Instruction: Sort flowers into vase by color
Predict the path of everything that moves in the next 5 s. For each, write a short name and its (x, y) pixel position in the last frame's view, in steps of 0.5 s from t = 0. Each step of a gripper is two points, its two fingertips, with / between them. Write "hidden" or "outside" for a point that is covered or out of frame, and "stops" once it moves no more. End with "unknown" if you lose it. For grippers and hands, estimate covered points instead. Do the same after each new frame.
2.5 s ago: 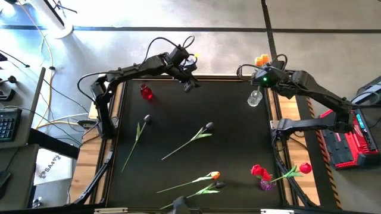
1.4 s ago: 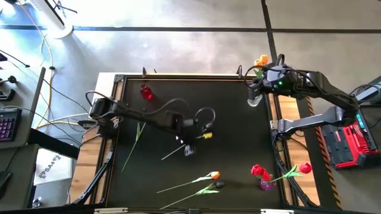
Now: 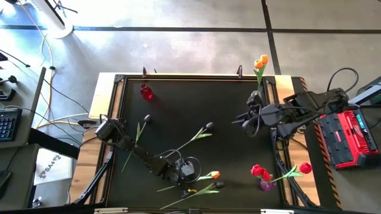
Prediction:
orange tulip: (189, 182) (193, 175) (200, 144) (206, 113) (212, 83) (212, 80) (225, 79) (243, 84) (248, 87) (268, 73) (268, 73)
left gripper: (185, 185)/(186, 183) (190, 178)/(191, 176) (197, 146)/(198, 145) (205, 115)/(205, 113) (213, 84)/(213, 82) (211, 83)/(211, 80) (209, 87)/(211, 82) (204, 94)/(205, 90) (199, 100)/(199, 96) stops
right gripper: (232, 122)/(236, 117) (232, 124)/(236, 118) (226, 111)/(229, 104) (220, 97)/(223, 90) (215, 84)/(216, 76) (211, 79)/(212, 76) (222, 82)/(223, 80) (238, 91)/(239, 90) (243, 95)/(243, 93) (259, 84)/(260, 82) (258, 84)/(260, 81)

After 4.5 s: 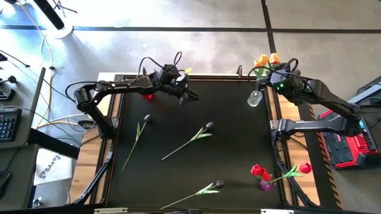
orange tulip: (268, 73) (268, 73) (264, 76) (260, 80) (257, 82) stops
black tulip: (188, 141) (188, 141) (188, 141) (188, 141) (188, 141) (188, 141) (188, 141) (188, 141) (189, 137) (190, 125) (187, 105)
left gripper: (198, 100)/(199, 96) (198, 98)/(198, 95) (195, 103)/(197, 100) (193, 108)/(196, 106) (191, 116)/(195, 114) (190, 128)/(195, 125) (188, 140)/(194, 136) (189, 143)/(193, 139) (190, 139)/(191, 138) (189, 128)/(191, 126) (185, 109)/(187, 107)
right gripper: (259, 84)/(260, 82) (258, 84)/(260, 81) (260, 82)/(262, 77) (262, 81)/(264, 73) (257, 83)/(260, 73) (241, 89)/(245, 81) (225, 95)/(230, 88) (223, 96)/(228, 89) (224, 94)/(230, 87) stops

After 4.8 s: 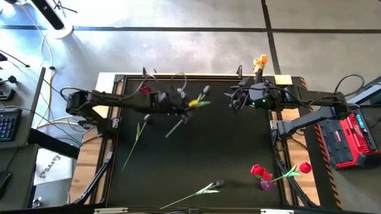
black tulip: (188, 111) (185, 95) (173, 78) (179, 88) (181, 96) (183, 97) (186, 99) (188, 102) (183, 93) (163, 72) (140, 62)
left gripper: (186, 116)/(188, 114) (183, 99)/(185, 97) (174, 75)/(175, 73) (180, 87)/(180, 85) (183, 97)/(183, 96) (183, 99)/(184, 94) (185, 102)/(186, 94) (188, 103)/(189, 98) (185, 91)/(185, 89) (164, 69)/(164, 67) (142, 60)/(141, 58)
right gripper: (224, 94)/(230, 87) (224, 91)/(231, 85) (227, 93)/(226, 86) (201, 88)/(204, 81) (187, 91)/(191, 85) (188, 91)/(189, 88) (189, 90)/(190, 89) (191, 92)/(193, 88) (197, 89)/(201, 83) (205, 82)/(209, 75) (205, 83)/(210, 78)

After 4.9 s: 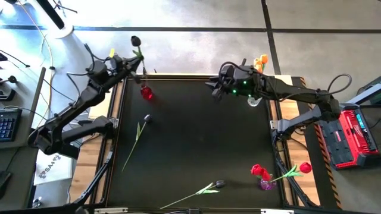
black tulip: (140, 61) (140, 67) stops
black tulip: (136, 143) (136, 143) (136, 143) (136, 143) (136, 143) (136, 143) (136, 143) (138, 143) (139, 143) (144, 137) (150, 127)
left gripper: (142, 59)/(141, 57) (142, 64)/(141, 62) (143, 68)/(139, 65) (146, 77)/(139, 73) (147, 100)/(142, 96) (146, 128)/(140, 124) (146, 130)/(139, 127) (146, 130)/(142, 127) (147, 130)/(144, 128) (150, 124)/(148, 123) (155, 115)/(154, 114)
right gripper: (205, 83)/(210, 78) (205, 82)/(210, 77) (205, 83)/(210, 78) (205, 89)/(210, 84) (206, 94)/(211, 90) (208, 90)/(212, 86) stops

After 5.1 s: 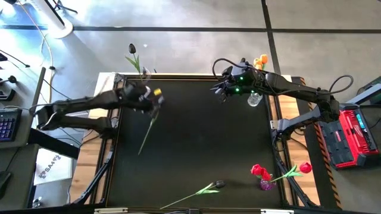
black tulip: (151, 125) (146, 97) (140, 68) (140, 67) (141, 72) stops
left gripper: (157, 114)/(155, 112) (148, 85)/(146, 84) (139, 57)/(137, 55) (140, 56)/(138, 55) (143, 63)/(141, 61) (145, 69)/(139, 65) (146, 77)/(139, 71) (149, 88)/(143, 84) (145, 104)/(146, 98) (149, 118)/(154, 113) (158, 132)/(165, 127)
right gripper: (210, 89)/(214, 86) (210, 89)/(215, 85) (211, 88)/(215, 85) (211, 89)/(215, 85) (210, 91)/(215, 88) (209, 100)/(213, 96) (210, 108)/(213, 103) (218, 112)/(217, 105) (213, 114)/(215, 109) (213, 117)/(214, 112) (215, 120)/(214, 115)

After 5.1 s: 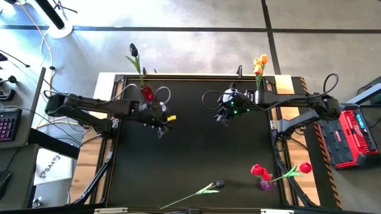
left gripper: (160, 134)/(167, 130) (167, 151)/(174, 146) (168, 168)/(175, 163) (172, 180)/(179, 174) (176, 192)/(182, 186) (182, 193)/(188, 187) (186, 193)/(192, 187) (193, 201)/(198, 194) (193, 201)/(197, 193) (191, 197)/(194, 194) (192, 194)/(193, 192)
right gripper: (215, 121)/(214, 116) (215, 122)/(215, 117) (211, 125)/(209, 120) (215, 140)/(214, 133) (220, 154)/(219, 146) (223, 151)/(223, 140) (221, 151)/(226, 140) (223, 151)/(226, 140) (226, 156)/(229, 144) (228, 156)/(230, 145) (230, 159)/(232, 147)

